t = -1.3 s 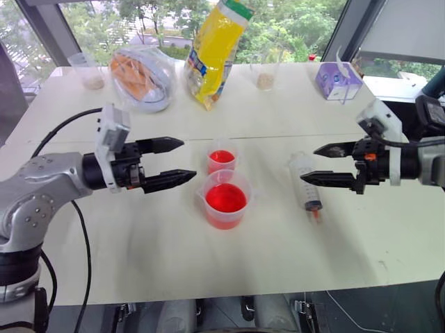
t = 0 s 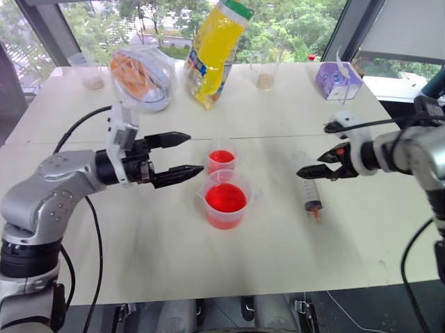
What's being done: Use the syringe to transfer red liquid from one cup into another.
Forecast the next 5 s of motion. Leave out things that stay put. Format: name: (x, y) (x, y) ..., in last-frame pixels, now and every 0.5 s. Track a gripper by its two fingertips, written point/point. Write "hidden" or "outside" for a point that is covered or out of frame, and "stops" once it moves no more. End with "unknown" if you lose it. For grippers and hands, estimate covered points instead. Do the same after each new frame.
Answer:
clear plastic syringe: (307, 185) (312, 184) (296, 146) (256, 119) (223, 150) (223, 165) (223, 173) (224, 168) (225, 165) (223, 166) (224, 131)
left gripper: (191, 137)/(204, 168) (192, 142)/(207, 172) (189, 129)/(205, 160) (191, 111)/(203, 142) (200, 111)/(208, 140) (214, 124)/(220, 152) (224, 137)/(227, 153) (225, 134)/(227, 142) (226, 129)/(227, 134) (220, 115)/(222, 128) (195, 105)/(202, 129)
right gripper: (317, 160)/(296, 173) (310, 168)/(293, 178) (291, 133)/(276, 143) (257, 103)/(239, 117) (227, 136)/(207, 150) (227, 152)/(209, 167) (227, 161)/(210, 176) (228, 156)/(211, 172) (230, 154)/(213, 170) (227, 159)/(211, 175) (229, 128)/(210, 144)

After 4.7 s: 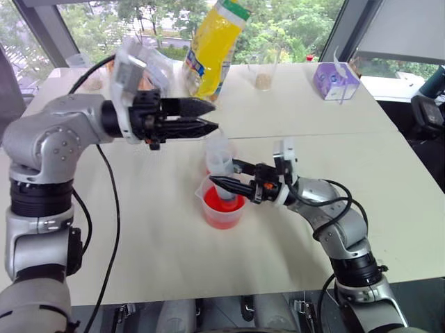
clear plastic syringe: (221, 166) (226, 108) (226, 87) (222, 102) (221, 104) (220, 108) (218, 113) (224, 101) (230, 76) (278, 114) (312, 175)
left gripper: (216, 107)/(219, 126) (182, 103)/(191, 131) (181, 79)/(197, 106) (205, 49)/(220, 65) (223, 52)/(226, 58) (222, 59)/(225, 64) (220, 67)/(224, 72) (214, 70)/(232, 99) (186, 88)/(201, 114) (187, 104)/(202, 131) (190, 117)/(204, 144)
right gripper: (225, 162)/(209, 178) (231, 106)/(210, 121) (231, 82)/(212, 95) (226, 96)/(208, 108) (225, 98)/(207, 110) (224, 99)/(206, 111) (223, 97)/(205, 110) (231, 85)/(213, 99) (236, 60)/(216, 72) (280, 97)/(263, 105) (309, 159)/(298, 164)

